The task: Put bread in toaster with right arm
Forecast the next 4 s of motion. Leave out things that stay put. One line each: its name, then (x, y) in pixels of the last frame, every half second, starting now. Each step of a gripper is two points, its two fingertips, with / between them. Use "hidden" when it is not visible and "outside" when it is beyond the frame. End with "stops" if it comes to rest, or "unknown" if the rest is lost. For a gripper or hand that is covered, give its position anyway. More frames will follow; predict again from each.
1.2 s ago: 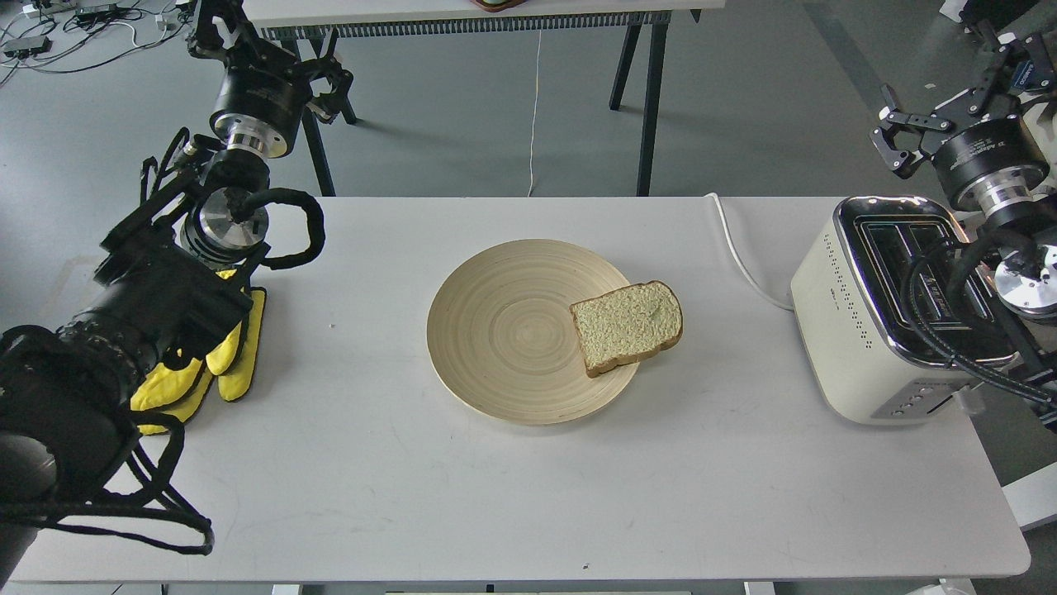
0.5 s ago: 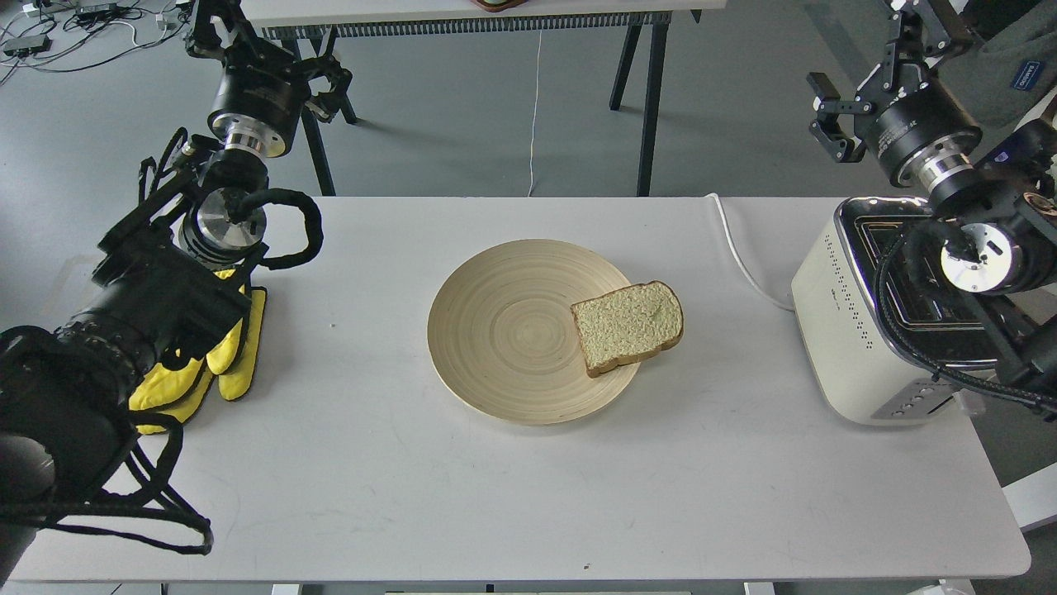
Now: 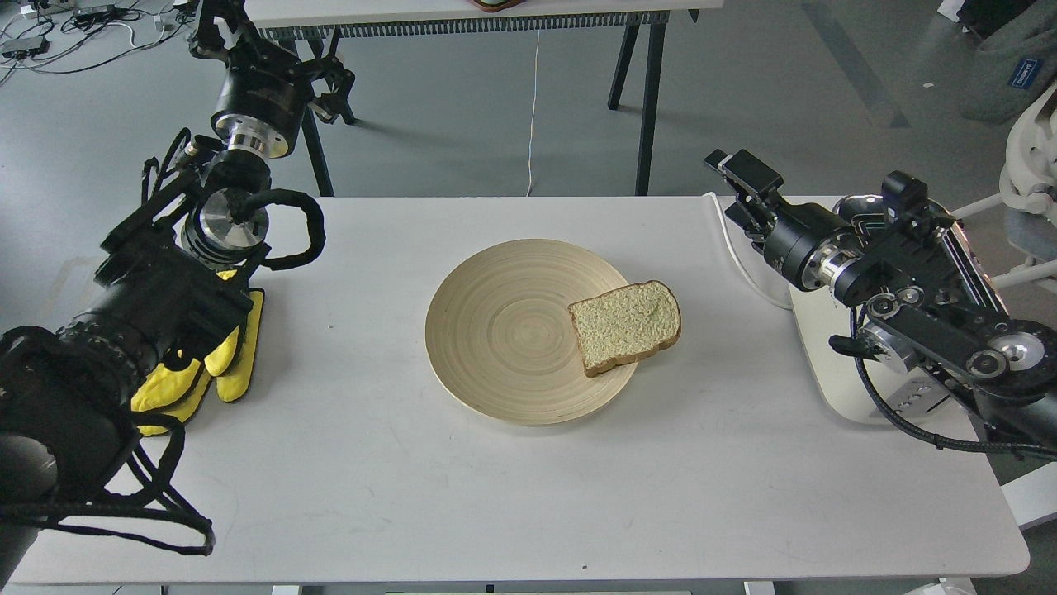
slice of bread: (626, 327) (626, 327) (627, 327) (630, 320) (692, 258) (860, 188) (954, 181) (938, 217) (922, 253)
robot's right gripper: (717, 156)/(736, 201) (671, 239)/(704, 268) (652, 293)/(678, 314) (656, 308)/(662, 312) (672, 250)/(677, 254) (882, 124)/(890, 126) (1007, 183)/(1017, 184) (954, 200)/(963, 201) (915, 226)/(965, 233)

